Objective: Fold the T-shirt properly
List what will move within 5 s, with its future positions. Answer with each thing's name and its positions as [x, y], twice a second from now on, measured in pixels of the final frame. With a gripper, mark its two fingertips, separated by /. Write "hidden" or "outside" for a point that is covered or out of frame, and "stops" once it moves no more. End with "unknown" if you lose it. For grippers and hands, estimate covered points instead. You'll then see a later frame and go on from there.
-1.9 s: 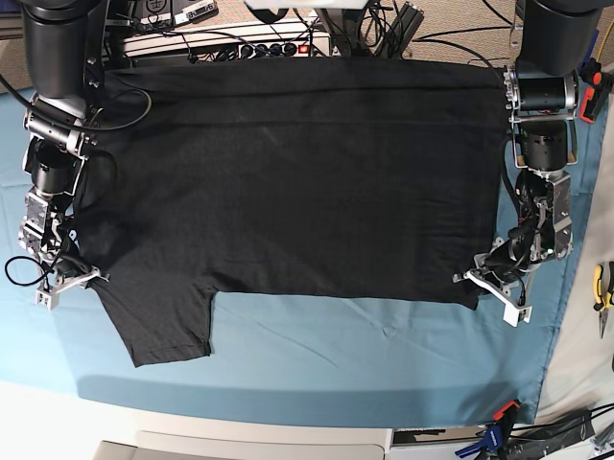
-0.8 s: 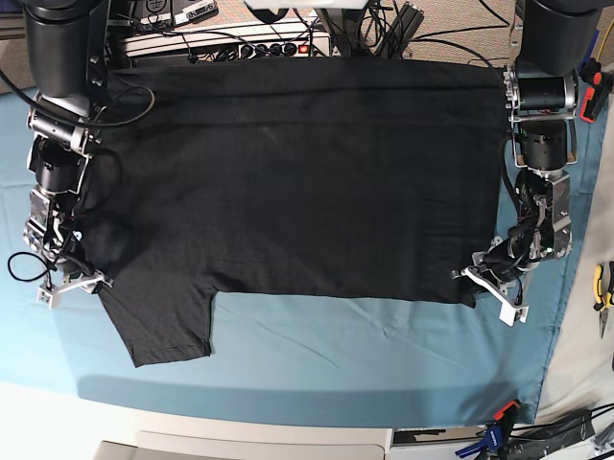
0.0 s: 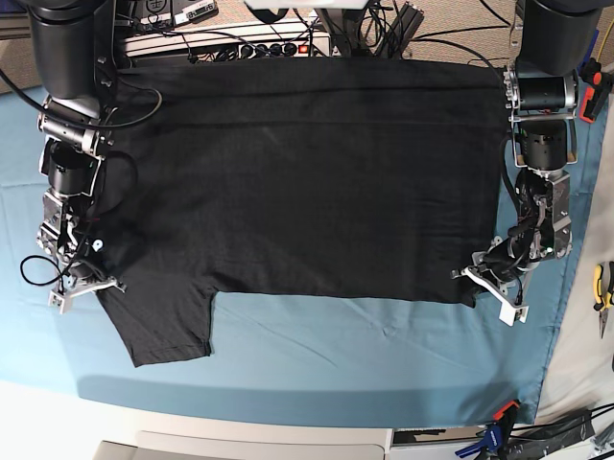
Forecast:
black T-shirt: [285, 187] [287, 186] [284, 180] [282, 173] [279, 167] [279, 166] [278, 160] [276, 149] [277, 143] [277, 138] [277, 135]
robot's left gripper: [469, 288]/[468, 288] [468, 286]/[467, 287] [463, 279]/[462, 279] [486, 264]/[485, 264] [494, 255]/[494, 256] [490, 254]/[490, 254] [508, 234]/[507, 234] [513, 227]/[512, 227] [515, 192]/[514, 192] [525, 192]/[524, 192] [522, 176]/[522, 176]
robot's right gripper: [113, 286]/[105, 281] [126, 291]/[125, 290] [103, 267]/[102, 266] [105, 268]/[104, 268] [85, 251]/[84, 251] [68, 251]/[67, 250] [73, 245]/[72, 245] [57, 211]/[56, 211] [66, 201]/[65, 201] [70, 186]/[69, 186] [74, 172]/[73, 172]

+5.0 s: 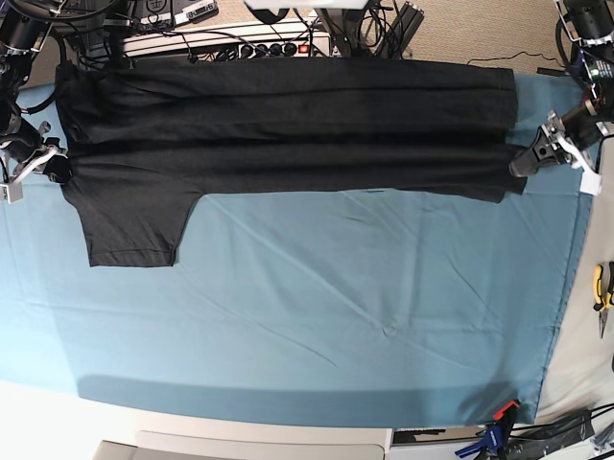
robot's left gripper: [522, 176]/[522, 176] [521, 170]/[520, 170] [517, 163]/[516, 163] [531, 168]/[530, 168] [534, 169]/[530, 170] [534, 169]/[529, 170] [536, 186]/[530, 185] [537, 193]/[531, 192] stops
robot's right gripper: [74, 172]/[73, 172] [76, 164]/[74, 164] [78, 163]/[77, 163] [66, 165]/[64, 165] [74, 162]/[73, 162] [53, 185]/[44, 181] [65, 227]/[49, 217] [95, 249]/[84, 235] [119, 244]/[107, 233] [120, 240]/[116, 236] [127, 237]/[126, 236]

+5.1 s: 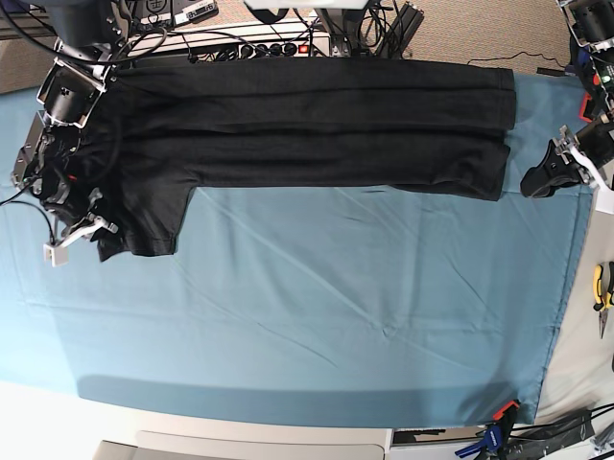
robot's left gripper: [538, 197]/[532, 196] [538, 197]/[532, 196] [539, 199]/[533, 198] [540, 199]/[533, 198] [540, 199]/[533, 199] [540, 200]/[534, 199] [541, 199]/[534, 198] [543, 186]/[532, 186] [539, 152]/[529, 154] [512, 141]/[503, 145] [481, 145]/[470, 146]
robot's right gripper: [127, 238]/[126, 237] [129, 234]/[128, 234] [142, 197]/[141, 198] [164, 139]/[162, 140] [167, 104]/[166, 105] [149, 101]/[148, 102] [158, 94]/[140, 109] [127, 150]/[103, 162] [110, 168]/[85, 178] stops

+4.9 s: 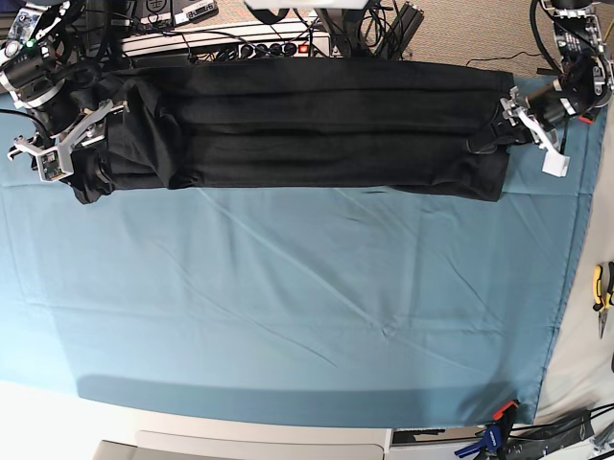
black T-shirt: [284, 125] [284, 125] [272, 125] [248, 125] [223, 125] [209, 125] [202, 125] stops
robot's left gripper: [481, 145]/[470, 145] [474, 142]/[473, 142] [448, 148]/[446, 147] [368, 137]/[366, 136] [276, 141]/[274, 139] [251, 149]/[249, 147] [223, 135]/[222, 133] [226, 145]/[224, 143] [226, 149]/[224, 147] [214, 135]/[199, 113] [224, 166]/[224, 165]
robot's right gripper: [111, 168]/[86, 178] [96, 170]/[71, 176] [95, 161]/[76, 155] [17, 165]/outside [18, 161]/[1, 153] stops

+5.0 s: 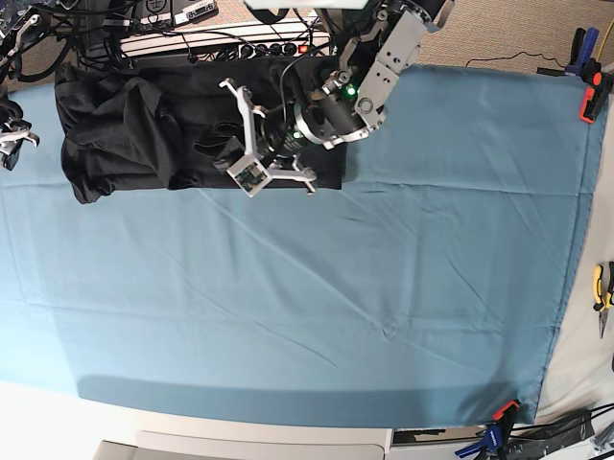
robot's left gripper: [224, 166]/[224, 165] [282, 159]/[281, 158] [222, 103]/[222, 102] [220, 112]/[220, 111] [280, 131]/[279, 131] [265, 140]/[264, 139] [206, 169]/[206, 169] [259, 139]/[258, 139] [228, 101]/[228, 101] [227, 114]/[226, 114] [225, 89]/[224, 89]

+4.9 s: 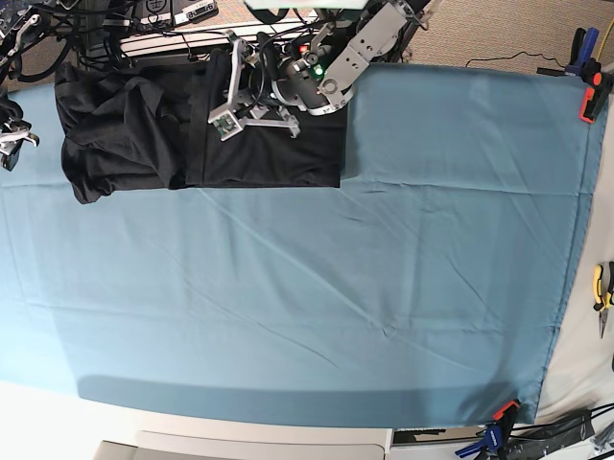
black T-shirt: [201, 124] [201, 123] [201, 123] [201, 123] [201, 123] [202, 123] [204, 123] [208, 123] [224, 122] [239, 122] [259, 122]
robot's left gripper: [229, 93]/[228, 93] [206, 84]/[205, 83] [236, 149]/[236, 148] [371, 219]/[368, 216] [500, 234]/[487, 226] [575, 254]/[557, 249] [586, 257]/[568, 254] [586, 257]/[568, 254] [586, 258]/[568, 254] [591, 261]/[573, 257] outside
robot's right gripper: [19, 160]/[2, 152] [19, 160]/[2, 152] [18, 161]/[1, 153] [25, 160]/[7, 154] [48, 152]/[31, 139] [83, 141]/[68, 131] [97, 147]/[81, 139] [105, 143]/[89, 137] [101, 138]/[99, 137] [138, 149]/[135, 150] [264, 127]/[260, 129]

